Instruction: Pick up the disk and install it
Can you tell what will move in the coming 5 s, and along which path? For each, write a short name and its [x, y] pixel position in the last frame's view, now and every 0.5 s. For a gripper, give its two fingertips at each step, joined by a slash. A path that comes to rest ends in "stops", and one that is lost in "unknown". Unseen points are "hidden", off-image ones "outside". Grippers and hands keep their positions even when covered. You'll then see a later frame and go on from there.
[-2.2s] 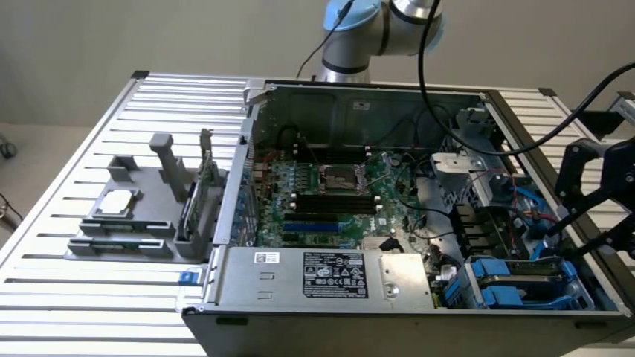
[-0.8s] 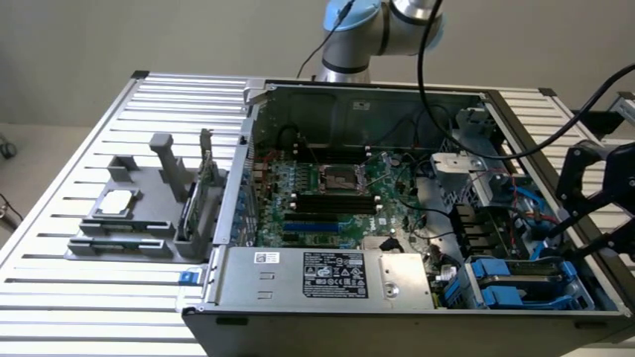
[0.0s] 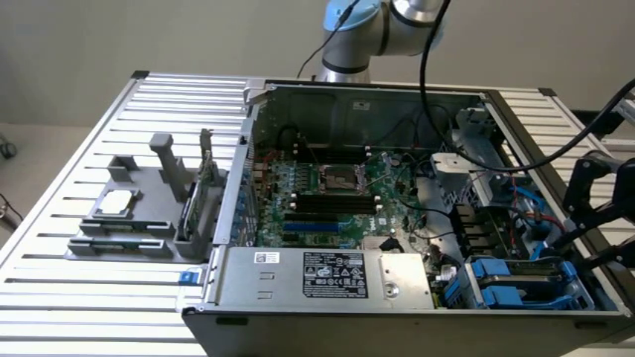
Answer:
gripper: [583, 263]/[561, 243] [581, 261]/[559, 241] [582, 258]/[560, 238] [581, 260]/[559, 240] [577, 261]/[555, 242] [573, 261]/[552, 241] [570, 259]/[549, 239] [565, 254]/[551, 242] [562, 252]/[554, 244] [566, 252]/[557, 244] [569, 253]/[560, 245]

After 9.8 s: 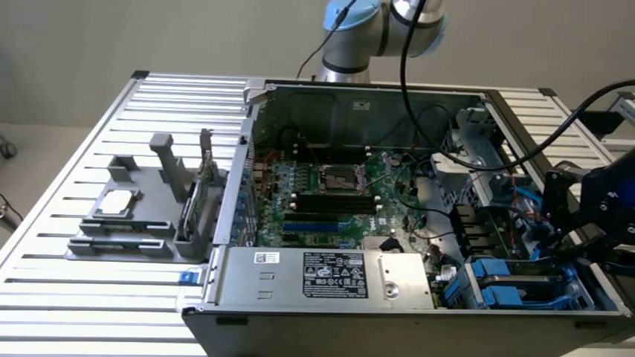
gripper: [561, 257]/[546, 244] [558, 254]/[550, 247] [556, 253]/[551, 248] [556, 251]/[551, 246] [554, 248]/[549, 244] [555, 245]/[549, 240] [552, 244]/[547, 239] stops

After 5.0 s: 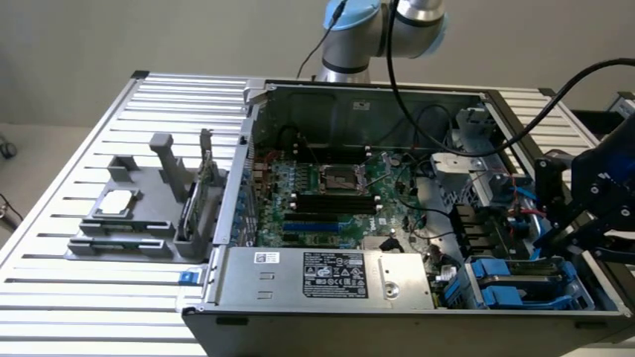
gripper: [550, 248]/[545, 244] [547, 247]/[542, 242] [540, 240]/[534, 236] [540, 243]/[534, 238] [546, 253]/[540, 249] [553, 264]/[547, 259] [558, 269]/[551, 265] [556, 267]/[550, 263] [555, 267]/[549, 263] [552, 267]/[545, 262] [548, 266]/[542, 261]

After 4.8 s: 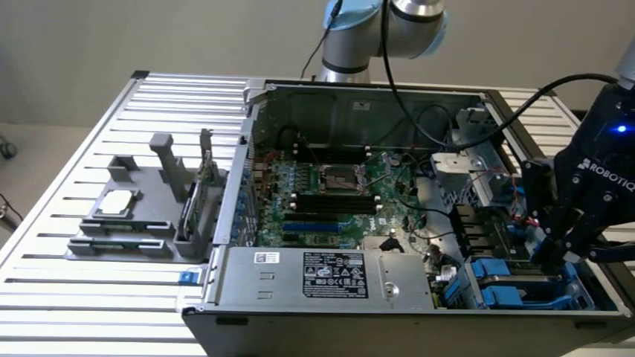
gripper: [549, 266]/[543, 262] [546, 266]/[541, 261] [543, 264]/[538, 259] [540, 261]/[535, 257] [537, 259]/[533, 254] [535, 258]/[530, 253] [540, 257]/[535, 253] [543, 256]/[539, 251] [540, 256]/[535, 251] stops

